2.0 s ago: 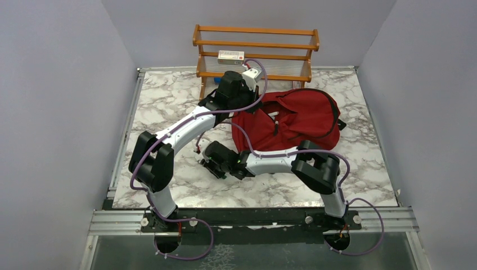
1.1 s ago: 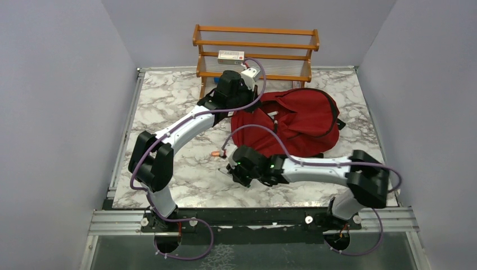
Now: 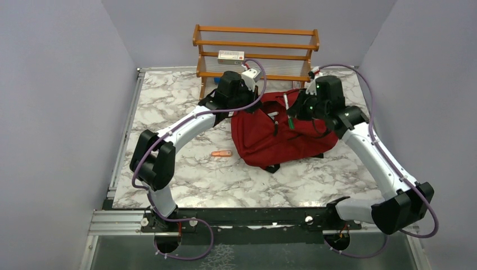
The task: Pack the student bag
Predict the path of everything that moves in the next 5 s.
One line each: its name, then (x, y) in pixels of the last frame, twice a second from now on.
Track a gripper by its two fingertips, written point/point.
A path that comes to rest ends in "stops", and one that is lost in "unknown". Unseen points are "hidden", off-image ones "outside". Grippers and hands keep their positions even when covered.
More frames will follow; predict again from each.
white marker with green cap: (288, 112) (286, 118) (285, 116) (280, 116) (273, 116) hidden hidden hidden hidden hidden hidden
robot's right gripper: (288, 112)/(290, 112) (285, 118)/(287, 118) (283, 115)/(284, 115) (278, 116)/(279, 116) (267, 110)/(270, 111) (283, 114)/(289, 114) (281, 128)/(288, 126) (246, 173)/(250, 165) (227, 182)/(230, 173) (224, 174)/(228, 159) (218, 161)/(223, 145)

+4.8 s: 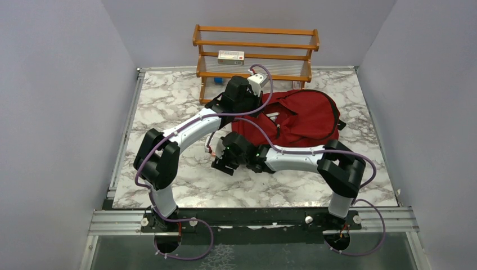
orange highlighter: (221, 154) hidden hidden (222, 155) (231, 164) (244, 161) (270, 135) (287, 111) (286, 113) (279, 119) (275, 120)
robot's right gripper: (221, 166)/(226, 151) (218, 159)/(222, 144) (220, 159)/(225, 145) (223, 159)/(225, 154) (231, 182)/(233, 177) (245, 165)/(249, 160) (269, 138)/(275, 136) (293, 115)/(298, 115) (285, 114)/(290, 114) (277, 119)/(281, 119) (270, 115)/(274, 115)

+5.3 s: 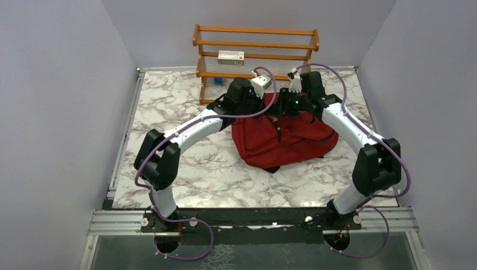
red backpack: (284, 130) (284, 130) (284, 130) (284, 129) (289, 120) (295, 105) (265, 122) (253, 139) (262, 134) stops
robot's left gripper: (267, 110)/(267, 110) (267, 111)/(267, 111) (267, 112)/(267, 112) (267, 112)/(267, 112) (274, 99)/(274, 99) (273, 74)/(273, 74) (243, 81)/(243, 81) (244, 112)/(244, 112) (256, 110)/(256, 110) (259, 112)/(259, 112) (260, 111)/(262, 111)
robot's right gripper: (270, 114)/(276, 114) (284, 110)/(293, 111) (291, 113)/(304, 114) (291, 116)/(293, 116) (294, 96)/(294, 96) (289, 69)/(289, 69) (256, 91)/(256, 91) (264, 110)/(264, 110) (271, 96)/(271, 96) (273, 107)/(273, 107) (272, 111)/(275, 111)

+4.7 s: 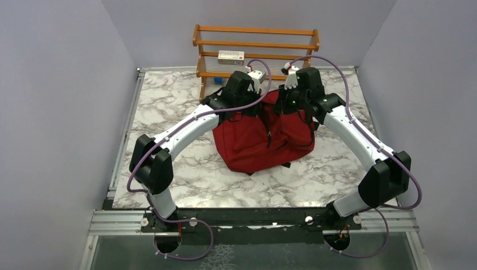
robot's left gripper: (260, 109)/(260, 109) (258, 111)/(263, 113) (249, 109)/(260, 113) (250, 141)/(258, 146) (250, 149)/(258, 154) (258, 139)/(267, 145) (265, 146)/(274, 151) (266, 150)/(275, 155) (267, 153)/(273, 157) (269, 152)/(271, 153) (271, 146)/(271, 146)
robot's right gripper: (273, 109)/(274, 108) (273, 111)/(278, 110) (279, 118)/(285, 117) (279, 133)/(285, 133) (285, 144)/(291, 143) (285, 141)/(291, 141) (285, 142)/(291, 143) (285, 142)/(291, 143) (285, 142)/(291, 143) (285, 142)/(292, 142) (285, 146)/(292, 146)

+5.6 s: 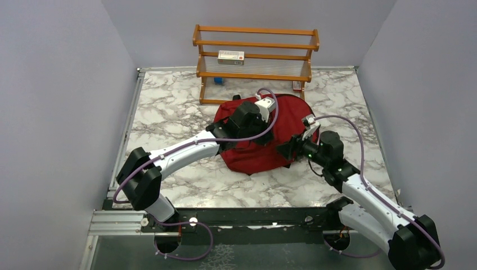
robot's left gripper: (274, 138)/(274, 138) (272, 135)/(272, 135) (275, 135)/(275, 135) (270, 130)/(270, 130) (269, 122)/(269, 122) (259, 104)/(259, 104) (253, 99)/(253, 99) (254, 101)/(255, 101) (231, 78)/(241, 80) (179, 103)/(202, 101) (164, 122)/(186, 115)
robot's right gripper: (276, 146)/(283, 143) (271, 142)/(279, 136) (271, 140)/(276, 137) (274, 139)/(274, 139) (275, 140)/(275, 140) (275, 143)/(275, 142) (277, 143)/(277, 143) (278, 146)/(281, 144) (286, 125)/(296, 122) (308, 110)/(329, 114) (323, 114)/(346, 121)

